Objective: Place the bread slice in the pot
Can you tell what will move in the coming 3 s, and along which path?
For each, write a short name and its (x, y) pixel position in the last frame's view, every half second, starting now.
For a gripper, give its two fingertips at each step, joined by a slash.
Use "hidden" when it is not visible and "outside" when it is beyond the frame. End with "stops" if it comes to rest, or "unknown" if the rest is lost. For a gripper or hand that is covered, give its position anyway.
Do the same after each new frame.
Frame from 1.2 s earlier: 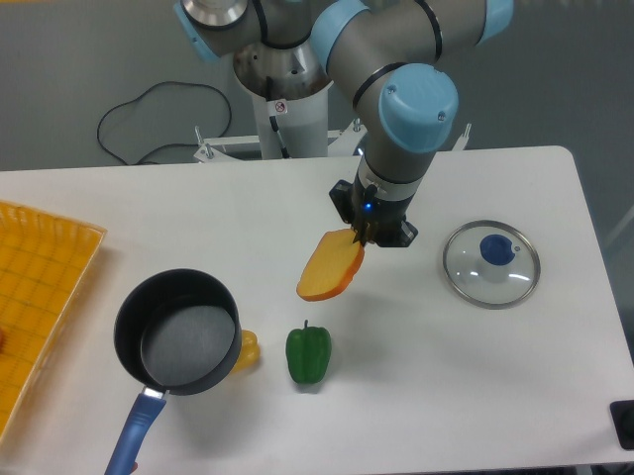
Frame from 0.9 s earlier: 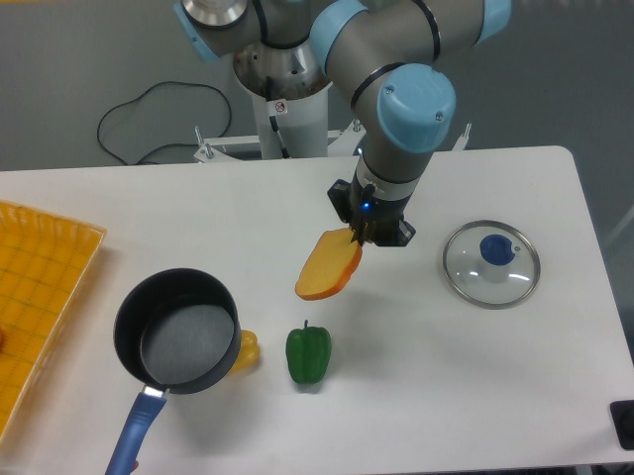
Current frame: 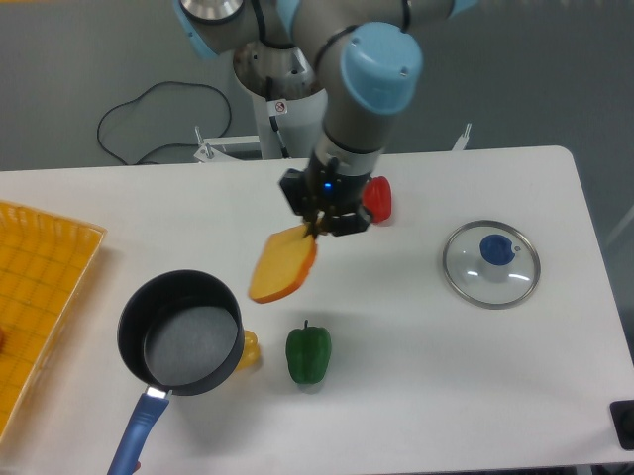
bread slice: (283, 264) (225, 275) (192, 295) (172, 311) (167, 318) (176, 319) (184, 320)
gripper: (315, 235)/(315, 235) (247, 244)/(247, 244) (211, 259)/(211, 259) (186, 280)/(186, 280) (183, 285)/(183, 285) (184, 286)/(184, 286) (222, 292)/(161, 269)

